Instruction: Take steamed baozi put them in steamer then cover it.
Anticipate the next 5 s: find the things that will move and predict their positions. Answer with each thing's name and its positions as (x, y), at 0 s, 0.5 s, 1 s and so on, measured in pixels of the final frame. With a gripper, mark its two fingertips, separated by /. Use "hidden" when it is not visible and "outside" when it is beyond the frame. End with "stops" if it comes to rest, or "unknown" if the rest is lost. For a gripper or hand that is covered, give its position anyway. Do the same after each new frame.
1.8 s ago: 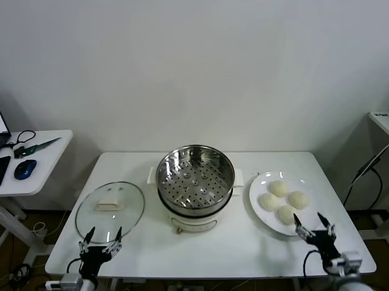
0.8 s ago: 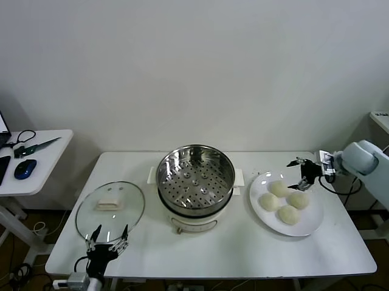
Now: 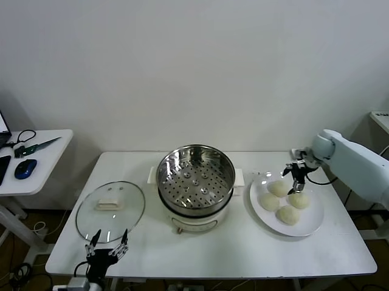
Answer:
white baozi: (279, 189) (279, 188) (277, 179) (263, 157) (226, 147) (212, 155) (198, 164) stops
robot's right gripper: (284, 178)/(289, 197) (281, 181)/(285, 198) (279, 176)/(283, 191) (252, 138)/(263, 153) (206, 146)/(225, 153) (188, 160)/(206, 162) (190, 163)/(208, 165) (188, 154)/(209, 158) (245, 139)/(264, 154) (279, 176)/(288, 197) (276, 187)/(281, 208)

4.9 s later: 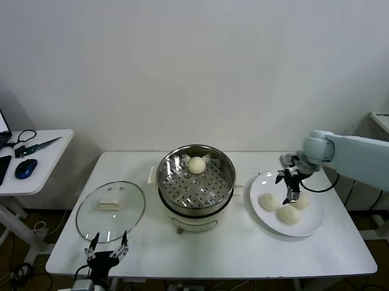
white baozi: (269, 202) (269, 202) (268, 200) (264, 164) (214, 149) (183, 169) (178, 179) stops
robot's right gripper: (277, 186)/(283, 206) (273, 193)/(276, 212) (271, 190)/(272, 205) (259, 146)/(261, 162) (204, 147)/(206, 165) (184, 165)/(186, 182) (180, 170)/(181, 188) (192, 161)/(196, 183) (262, 165)/(270, 187) (292, 192)/(298, 214) (291, 202)/(295, 223)

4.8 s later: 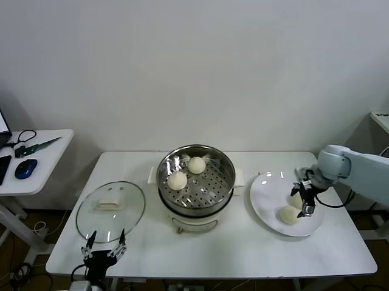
white baozi: (289, 215) (289, 215) (288, 212) (273, 171) (222, 164) (205, 176) (197, 190) (193, 198) stops
robot's right gripper: (293, 199)/(299, 220) (289, 205)/(293, 224) (289, 204)/(292, 220) (267, 158)/(276, 174) (205, 159)/(223, 169) (188, 194)/(207, 198) (187, 198)/(206, 200) (184, 191)/(209, 195) (245, 155)/(265, 172) (296, 167)/(307, 188) (304, 183)/(311, 204)

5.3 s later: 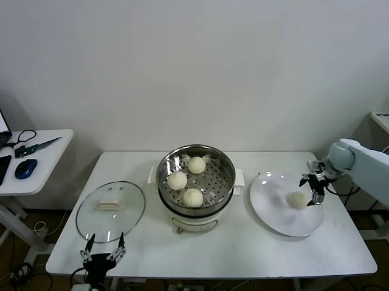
white baozi: (298, 200) (298, 200) (300, 194) (258, 171) (227, 158) (220, 170) (215, 181) stops
robot's left gripper: (95, 234)/(122, 231) (95, 234)/(122, 232) (96, 234)/(124, 231) (99, 230)/(126, 228) (98, 230)/(125, 228) (97, 231)/(124, 230) (97, 231)/(124, 230) (96, 230)/(124, 227) (97, 219)/(124, 217) (95, 209)/(122, 209) (89, 204)/(118, 206)
robot's right gripper: (302, 188)/(309, 207) (300, 191)/(305, 209) (300, 186)/(304, 201) (263, 146)/(267, 163) (217, 154)/(221, 171) (215, 168)/(218, 185) (217, 172)/(220, 189) (213, 154)/(216, 176) (240, 118)/(230, 138) (277, 121)/(258, 134) (314, 185)/(291, 189)

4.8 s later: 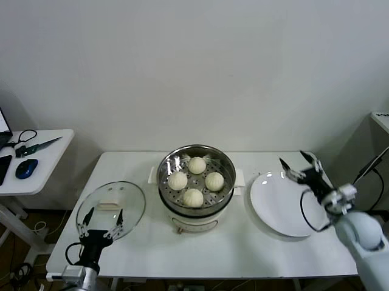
glass lid with white handle: (111, 212) (111, 212) (111, 212) (111, 212) (111, 212) (110, 211) (108, 204) (106, 188) (111, 173) (149, 167) (188, 171)
robot's left gripper: (93, 207)/(121, 208) (79, 200)/(106, 208) (87, 200)/(99, 212) (97, 198)/(104, 210) (103, 191)/(109, 203) (104, 193)/(107, 200) (104, 195)/(105, 197) (92, 178)/(93, 179) (99, 150)/(100, 152) (143, 146)/(144, 148) (182, 149)/(183, 151)
robot's right gripper: (305, 162)/(283, 168) (314, 214)/(291, 216) (308, 231)/(284, 232) (310, 239)/(286, 239) (309, 242)/(285, 242) (309, 242)/(284, 241) (307, 242)/(283, 241) (306, 242)/(281, 241) (303, 239)/(278, 239) (302, 234)/(277, 235) (305, 232)/(280, 233)

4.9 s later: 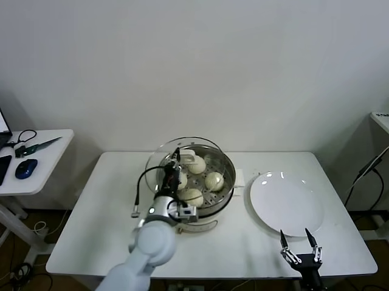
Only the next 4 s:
glass lid with white handle: (185, 170) (197, 173) (197, 175) stops
robot's left gripper: (178, 148)/(178, 150) (193, 152)/(193, 154) (192, 157)/(193, 158) (190, 158)/(191, 159) (190, 158)/(190, 161) (190, 155)/(194, 170) (160, 149)/(179, 165) (103, 176)/(131, 181) (99, 206)/(126, 207)
robot's right gripper: (305, 233)/(280, 234) (304, 232)/(279, 233) (305, 232)/(280, 233) (303, 233)/(278, 234) (301, 233)/(276, 234) (295, 233)/(271, 236) (299, 228)/(273, 229) (301, 224)/(276, 224) (300, 225)/(276, 224)

